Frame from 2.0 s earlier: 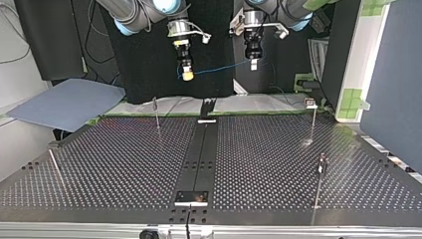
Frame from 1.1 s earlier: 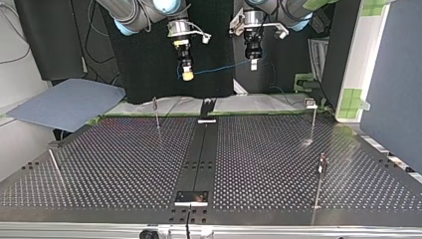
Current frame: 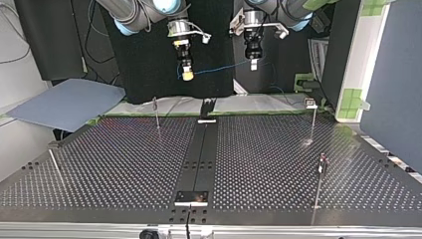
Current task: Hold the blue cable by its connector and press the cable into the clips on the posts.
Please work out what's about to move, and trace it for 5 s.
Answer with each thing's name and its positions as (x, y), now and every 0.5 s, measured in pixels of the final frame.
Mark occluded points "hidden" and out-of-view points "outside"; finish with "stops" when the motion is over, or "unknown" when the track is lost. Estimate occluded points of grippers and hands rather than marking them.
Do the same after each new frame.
robot's right gripper: (189, 76) (189, 76) (189, 76) (189, 76) (189, 76) (189, 76) (189, 76) (189, 76) (189, 76) (189, 76) (194, 69)

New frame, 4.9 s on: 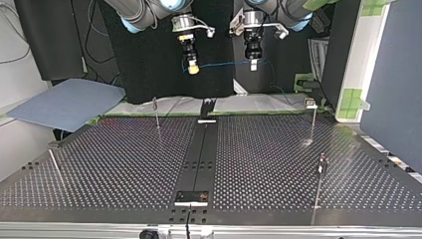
blue cable: (245, 63) (245, 63) (245, 63) (246, 63) (242, 75) (240, 90) (247, 94) (254, 98) (258, 103) (264, 111) (276, 120)
robot's left gripper: (254, 69) (254, 69) (254, 69) (253, 69) (258, 78) (263, 89) (274, 96) (288, 98) (299, 104) (312, 120) (340, 134)
robot's right gripper: (194, 69) (194, 69) (194, 69) (198, 67) (190, 84) (187, 104) (191, 115) (202, 110) (206, 113) (211, 119) (217, 122)

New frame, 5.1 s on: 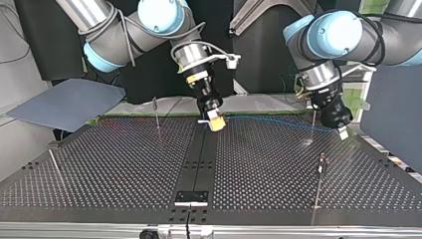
blue cable: (278, 121) (284, 129) (285, 135) (288, 139) (287, 140) (284, 143) (284, 146) (282, 155) (281, 161) (281, 166) (281, 166)
robot's left gripper: (345, 137) (354, 152) (355, 162) (365, 170) (364, 169) (355, 173) (364, 183) (362, 189) (365, 195) (363, 196) (358, 195)
robot's right gripper: (218, 123) (223, 128) (222, 131) (222, 132) (220, 134) (214, 137) (209, 140) (203, 146) (201, 160) (201, 172) (197, 175)

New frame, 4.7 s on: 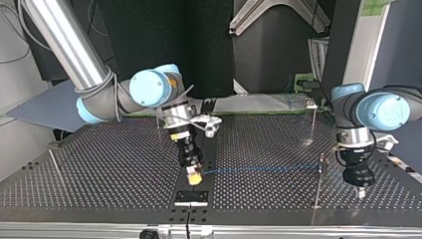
robot's left gripper: (362, 196) (357, 192) (347, 176) (342, 159) (335, 151) (339, 141) (332, 139) (335, 146) (330, 146) stops
robot's right gripper: (197, 175) (199, 171) (201, 169) (202, 169) (203, 168) (203, 168) (204, 168) stops

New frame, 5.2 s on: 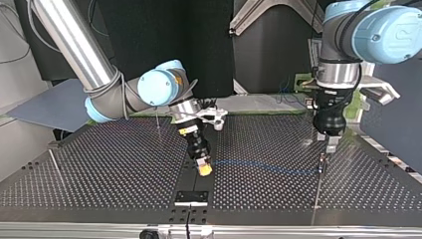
robot's left gripper: (327, 144) (306, 146) (298, 156) (301, 161) (303, 164) (299, 172) (289, 178) (287, 183) (296, 185) (289, 188) (296, 186)

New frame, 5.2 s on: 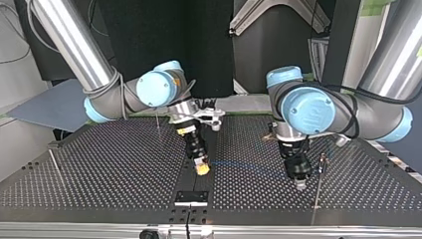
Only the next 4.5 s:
blue cable: (283, 174) (282, 173) (280, 173) (280, 175) (280, 172) (277, 160) (273, 146) (268, 135) (265, 129) (263, 124)
robot's left gripper: (301, 186) (298, 182) (299, 184) (292, 184) (293, 184) (277, 170) (258, 149) (249, 135) (237, 124) (232, 113)
robot's right gripper: (204, 165) (204, 166) (199, 168) (199, 168) (199, 166) (185, 157) (182, 145) (180, 135) (173, 123) (169, 106)

